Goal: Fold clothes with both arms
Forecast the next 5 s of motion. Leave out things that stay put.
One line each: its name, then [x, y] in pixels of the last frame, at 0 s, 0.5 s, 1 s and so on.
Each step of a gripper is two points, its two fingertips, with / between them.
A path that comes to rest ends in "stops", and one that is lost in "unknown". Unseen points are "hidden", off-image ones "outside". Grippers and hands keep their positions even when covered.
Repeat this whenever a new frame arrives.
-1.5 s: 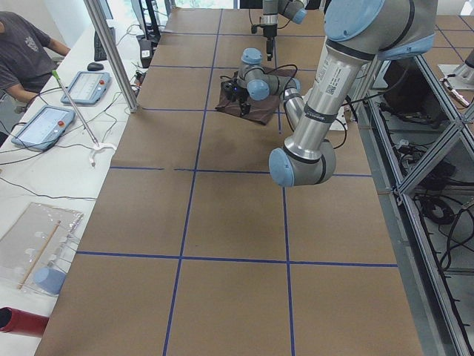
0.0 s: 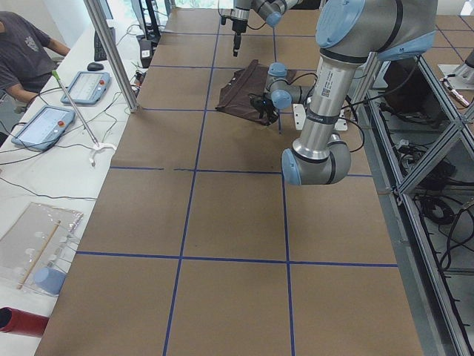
dark brown cloth: [256, 93] [254, 94] [252, 96] [240, 104] [226, 110] [216, 114] stops
robot's left gripper: [268, 126]/[260, 118] [262, 123]/[262, 122] [252, 124]/[252, 123] [218, 131]/[218, 131] [181, 130]/[181, 130] [166, 127]/[166, 127] [161, 128]/[159, 118] [183, 119]/[181, 104] [199, 120]/[197, 104] [202, 122]/[201, 107] [203, 122]/[202, 106]
robot's right gripper: [235, 58]/[234, 54] [235, 58]/[234, 54] [234, 58]/[234, 54] [235, 57]/[234, 53] [235, 57]/[234, 53] [235, 58]/[234, 54] [237, 61]/[237, 56] [243, 75]/[242, 67] [247, 90]/[245, 79] [250, 101]/[249, 89] [253, 105]/[252, 93]

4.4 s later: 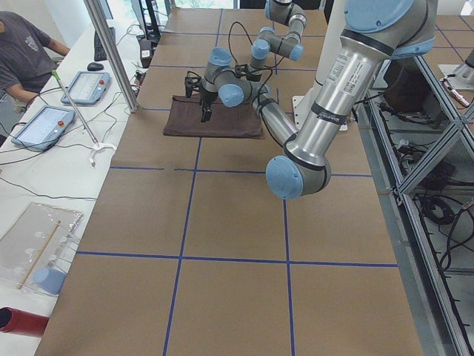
robot's right gripper: [250, 100]/[248, 87] [253, 105]/[251, 92] [253, 106]/[252, 93] [253, 104]/[252, 91] [252, 103]/[251, 90] [249, 98]/[247, 85] [250, 86]/[248, 73] [242, 86]/[240, 74] [236, 99]/[234, 88] stops

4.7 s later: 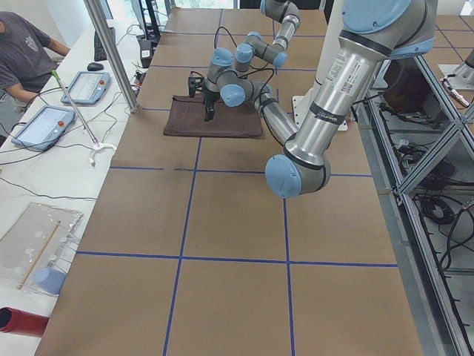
robot's left gripper: [206, 121]/[204, 106] [206, 121]/[205, 105] [206, 119]/[205, 104] [206, 117]/[205, 102] [214, 119]/[212, 104] [251, 127]/[244, 113] [268, 130]/[259, 118] [264, 132]/[257, 121] [262, 130]/[257, 123] [261, 129]/[259, 125] [260, 125]/[260, 124]
robot's right gripper: [238, 102]/[236, 90] [238, 101]/[237, 89] [235, 96]/[234, 84] [233, 85]/[232, 73] [232, 80]/[231, 69] [237, 75]/[236, 66] [237, 74]/[237, 67] stops

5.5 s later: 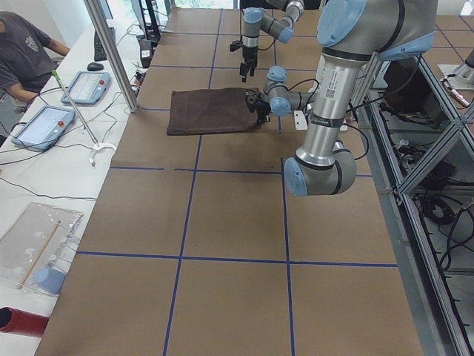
robot's right gripper: [245, 86]/[253, 80] [245, 94]/[255, 89] [245, 97]/[255, 92] [249, 99]/[259, 93] [251, 100]/[261, 93] [251, 99]/[261, 93] [252, 99]/[262, 93] [253, 100]/[263, 93] [253, 100]/[263, 93] [253, 99]/[260, 95] [253, 97]/[257, 95]

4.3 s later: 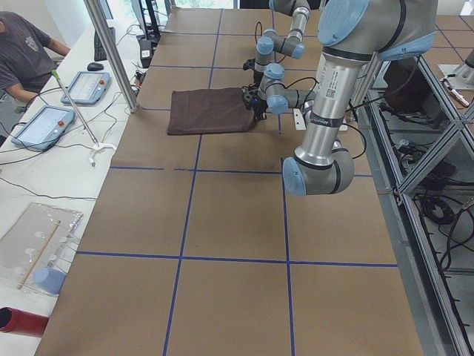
dark brown cloth: [216, 111] [216, 111] [216, 111] [216, 111] [222, 112] [228, 112] [229, 112] [225, 113] [220, 113] stops
robot's left gripper: [254, 121]/[254, 120] [254, 121]/[254, 120] [254, 121]/[254, 120] [255, 118]/[255, 117] [268, 114]/[268, 114] [280, 110]/[280, 109] [254, 104]/[254, 104] [224, 115]/[224, 115] [218, 117]/[218, 116] [179, 127]/[178, 122] [170, 132]/[168, 117]
robot's right gripper: [253, 99]/[261, 94] [253, 98]/[258, 95] [254, 96]/[254, 96] [253, 95]/[254, 95] [265, 91]/[266, 91] [268, 89]/[269, 89] [243, 82]/[244, 82] [220, 88]/[221, 88] [212, 92]/[213, 92] [187, 92]/[194, 90] [175, 79]/[188, 75]

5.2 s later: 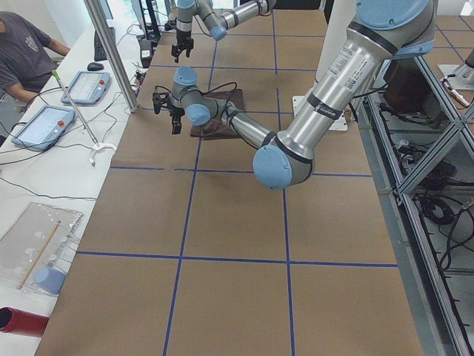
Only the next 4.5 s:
robot's left gripper: [173, 134]/[172, 118] [170, 155]/[176, 139] [170, 186]/[183, 169] [175, 219]/[188, 199] [189, 244]/[200, 221] [197, 266]/[208, 241] stops
robot's right gripper: [177, 66]/[187, 61] [195, 27]/[198, 19] [222, 9]/[221, 3] [230, 6]/[228, 1] [232, 8]/[230, 2] [234, 8]/[233, 3] [239, 9]/[239, 4] stops

